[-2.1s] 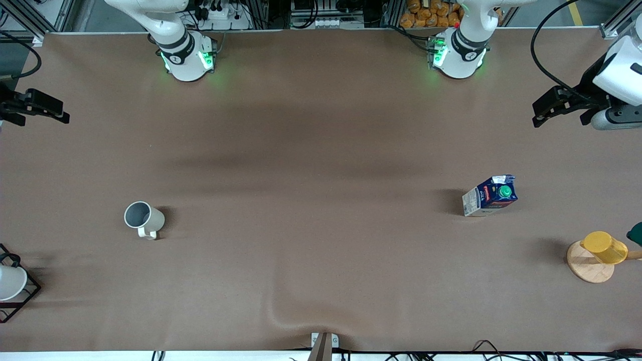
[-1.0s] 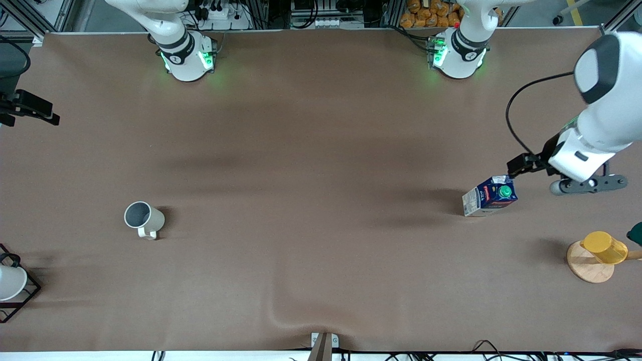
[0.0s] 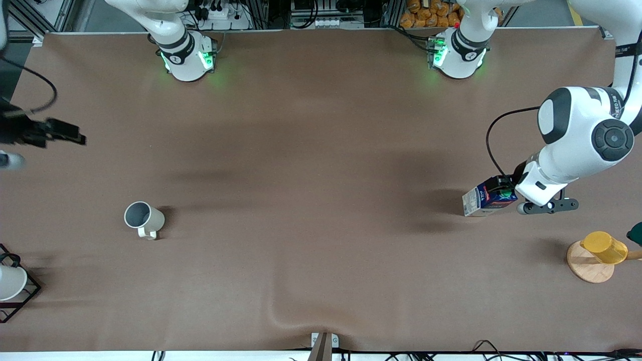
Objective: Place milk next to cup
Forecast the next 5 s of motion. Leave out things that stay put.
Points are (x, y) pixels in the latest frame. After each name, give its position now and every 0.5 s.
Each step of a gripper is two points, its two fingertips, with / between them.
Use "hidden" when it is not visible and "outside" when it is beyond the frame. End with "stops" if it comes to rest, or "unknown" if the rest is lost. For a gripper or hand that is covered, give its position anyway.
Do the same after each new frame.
white mug: (144, 219) (144, 219) (144, 219) (144, 219) (145, 219) (151, 220) (166, 222) (212, 218) (269, 207) (295, 201) hidden
blue and white milk carton: (490, 197) (490, 197) (490, 197) (490, 199) (489, 204) (473, 198) (463, 198) (450, 196) (449, 187) (441, 176) (421, 164)
robot's left gripper: (489, 191)/(520, 188) (487, 192)/(516, 189) (487, 193)/(511, 191) (493, 195)/(506, 194) (493, 199)/(507, 198) (475, 187)/(490, 187) (470, 188)/(485, 189) (453, 185)/(469, 186) (454, 175)/(469, 176) (447, 166)/(463, 165) (424, 152)/(440, 151)
robot's right gripper: (48, 144)/(85, 141) (90, 179)/(121, 176) (115, 203)/(141, 199) (114, 224)/(139, 214) (125, 222)/(143, 214) (136, 219)/(137, 219) (151, 227)/(153, 226) (197, 224)/(198, 224) (255, 219)/(256, 218) (299, 212)/(300, 211) (294, 209)/(294, 208)

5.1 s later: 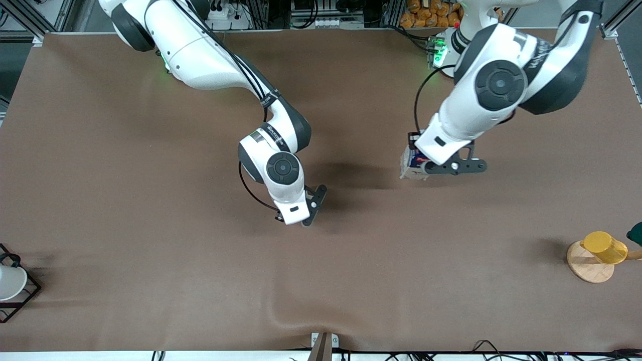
blue and white milk carton: (416, 161) (415, 154) (397, 152) (360, 153) (319, 152) (305, 156) (300, 164) (295, 167) stops
robot's left gripper: (418, 149)/(434, 149) (416, 145)/(431, 143) (407, 141)/(421, 138) (352, 142)/(367, 142) (309, 130)/(322, 131) (295, 141)/(308, 141) (292, 148)/(305, 149) (285, 155)/(306, 156) (280, 152)/(310, 154) (316, 151)/(352, 148) (426, 171)/(463, 157)
robot's right gripper: (289, 208)/(290, 206) (283, 202)/(287, 198) (266, 209)/(285, 189) (168, 216)/(200, 200) (86, 187)/(124, 177) (53, 147)/(90, 145) (35, 136)/(72, 137) (16, 129)/(56, 130) (11, 129)/(52, 131) (3, 126)/(45, 128) (11, 115)/(51, 117)

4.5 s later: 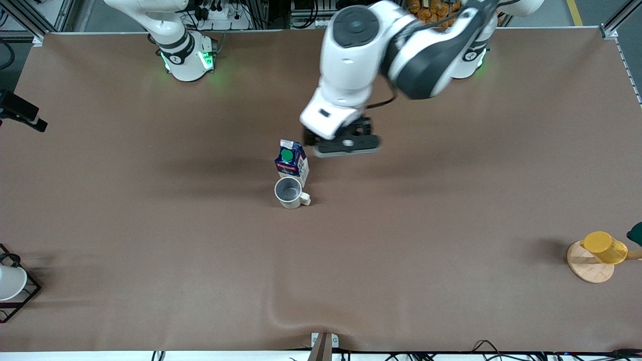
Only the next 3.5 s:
robot's left gripper: (315, 151)/(351, 148) (425, 171)/(461, 157) (475, 169)/(514, 157) (513, 138)/(559, 134) (519, 114)/(565, 112) (525, 112)/(572, 110) (530, 121)/(575, 119) (544, 133)/(587, 130)
robot's right gripper: (3, 126)/(44, 128) (11, 115)/(51, 117) (11, 107)/(53, 109) (16, 106)/(58, 107) (7, 87)/(49, 86) (2, 114)/(42, 115) (21, 124)/(62, 123) (30, 126)/(70, 123)

